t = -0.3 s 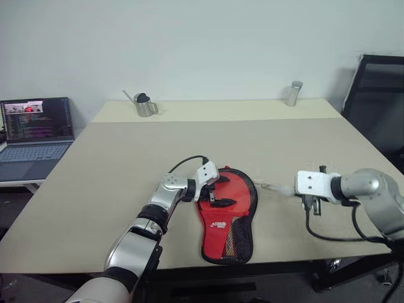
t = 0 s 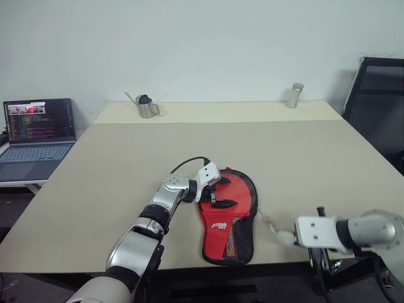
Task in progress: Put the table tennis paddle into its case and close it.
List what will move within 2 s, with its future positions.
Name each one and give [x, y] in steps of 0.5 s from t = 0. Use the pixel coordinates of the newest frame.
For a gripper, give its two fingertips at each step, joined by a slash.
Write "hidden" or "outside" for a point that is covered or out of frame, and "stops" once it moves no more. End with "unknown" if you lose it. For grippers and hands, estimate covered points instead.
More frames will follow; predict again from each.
white zipper pull charm: [283, 235] [276, 280] [265, 292] [257, 282] [251, 282]
right gripper: [289, 235]/[289, 240] outside [279, 258]/[282, 295] [280, 206]/[274, 236] [282, 170]/[270, 194]

